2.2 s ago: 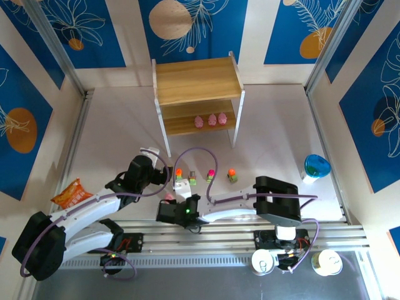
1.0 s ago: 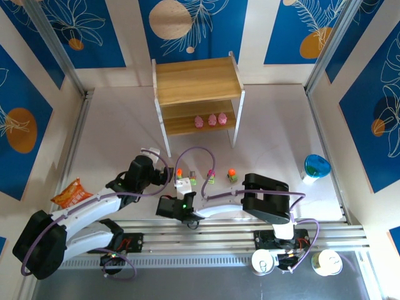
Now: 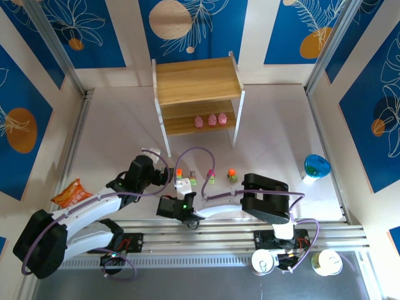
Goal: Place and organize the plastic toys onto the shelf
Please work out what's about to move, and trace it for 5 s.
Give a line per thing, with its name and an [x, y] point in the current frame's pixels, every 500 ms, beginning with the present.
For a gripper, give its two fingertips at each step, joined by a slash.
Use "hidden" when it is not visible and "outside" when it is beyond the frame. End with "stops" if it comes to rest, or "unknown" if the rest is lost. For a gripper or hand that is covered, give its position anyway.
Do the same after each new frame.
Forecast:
robot's left gripper: [148, 162]/[169, 168] [150, 163]/[170, 170] [157, 162]/[177, 171] stops
robot's right gripper: [183, 199]/[189, 198] [189, 192]/[196, 191] [196, 172]/[203, 171] [198, 154]/[204, 153] [188, 137]/[195, 136] [185, 130]/[192, 128] [185, 127]/[191, 125] [186, 125]/[193, 123] [185, 125]/[193, 123] [186, 126]/[195, 124] [186, 131]/[197, 128]

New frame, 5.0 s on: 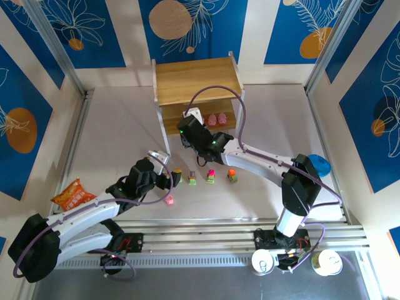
robot's left gripper: [159, 161]/[178, 171] [152, 160]/[172, 168] [146, 160]/[167, 166] [142, 161]/[163, 165] [140, 161]/[161, 164] [132, 162]/[154, 162] [130, 164]/[152, 163] [130, 164]/[152, 163] [133, 165]/[154, 164] [137, 164]/[158, 165] [146, 166]/[167, 170]
robot's right gripper: [186, 131]/[197, 128] [188, 149]/[199, 146] [187, 170]/[198, 166] [178, 190]/[190, 186] [168, 198]/[180, 193] [166, 200]/[178, 196] [164, 201]/[175, 197] [167, 201]/[175, 198] [169, 200]/[176, 198] [180, 189]/[187, 188] [188, 170]/[195, 169]

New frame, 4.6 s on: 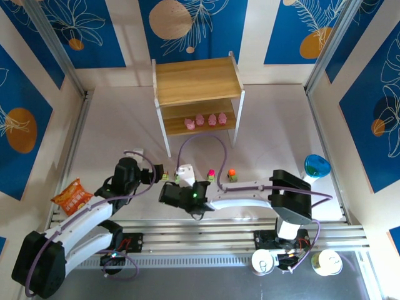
robot's left gripper: [139, 164]/[159, 165] [148, 166]/[168, 171] [153, 165]/[173, 172] [154, 165]/[174, 172] [154, 164]/[174, 172] [154, 164]/[174, 172] [154, 165]/[174, 172] [154, 165]/[174, 172] [155, 165]/[174, 172] [163, 166]/[181, 176] [170, 167]/[187, 180]
robot's right gripper: [183, 185]/[190, 184] [188, 168]/[195, 166] [181, 145]/[188, 143] [175, 131]/[182, 129] [174, 129]/[180, 127] [175, 125]/[182, 124] [174, 126]/[183, 124] [176, 129]/[185, 127] [185, 136]/[195, 133] [200, 146]/[210, 144] [215, 159]/[228, 157]

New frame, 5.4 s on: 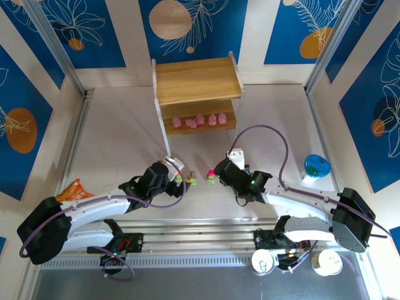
robot's right gripper: [225, 169]/[240, 167] [228, 172]/[241, 171] [228, 178]/[241, 177] [229, 178]/[241, 177] [228, 178]/[237, 177] [228, 178]/[236, 177] [228, 177]/[236, 176] [229, 177]/[235, 176] [228, 167]/[233, 167] [225, 154]/[230, 153] [220, 129]/[226, 128]

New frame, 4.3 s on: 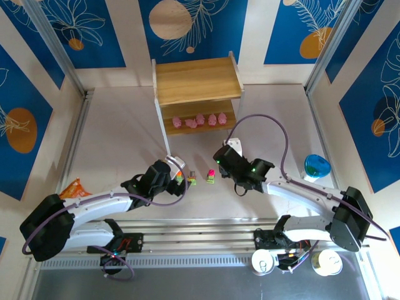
robot's left gripper: [170, 166]/[187, 179] [169, 165]/[187, 179] [169, 165]/[187, 179] [169, 165]/[187, 178] [169, 164]/[187, 178] [169, 164]/[187, 177] [169, 164]/[187, 177] [169, 164]/[187, 177] [166, 162]/[185, 174] [148, 157]/[170, 165] [140, 161]/[162, 166]
robot's right gripper: [226, 162]/[232, 161] [224, 141]/[229, 139] [219, 114]/[225, 112] [221, 92]/[227, 91] [225, 87]/[230, 86] [226, 88]/[232, 87] [224, 88]/[232, 86] [223, 85]/[233, 83] [221, 84]/[233, 81] [216, 108]/[228, 104] [209, 145]/[221, 141]

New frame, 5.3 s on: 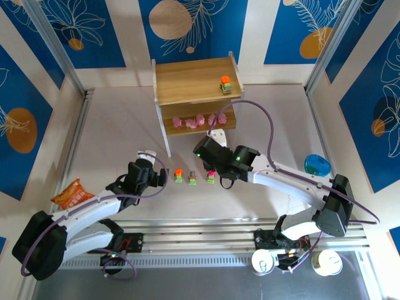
robot's left gripper: [141, 164]/[163, 169] [142, 164]/[163, 169] [143, 165]/[164, 169] [143, 165]/[165, 169] [143, 165]/[165, 169] [143, 165]/[165, 169] [143, 165]/[165, 169] [145, 167]/[166, 171] [145, 167]/[166, 171] [146, 166]/[167, 171] [152, 165]/[173, 172]
robot's right gripper: [209, 156]/[220, 154] [207, 168]/[217, 167] [205, 176]/[216, 175] [205, 177]/[215, 177] [206, 179]/[216, 179] [207, 179]/[215, 179] [208, 179]/[215, 179] [209, 178]/[218, 178] [209, 176]/[217, 175] [211, 175]/[216, 174] [211, 164]/[216, 164]

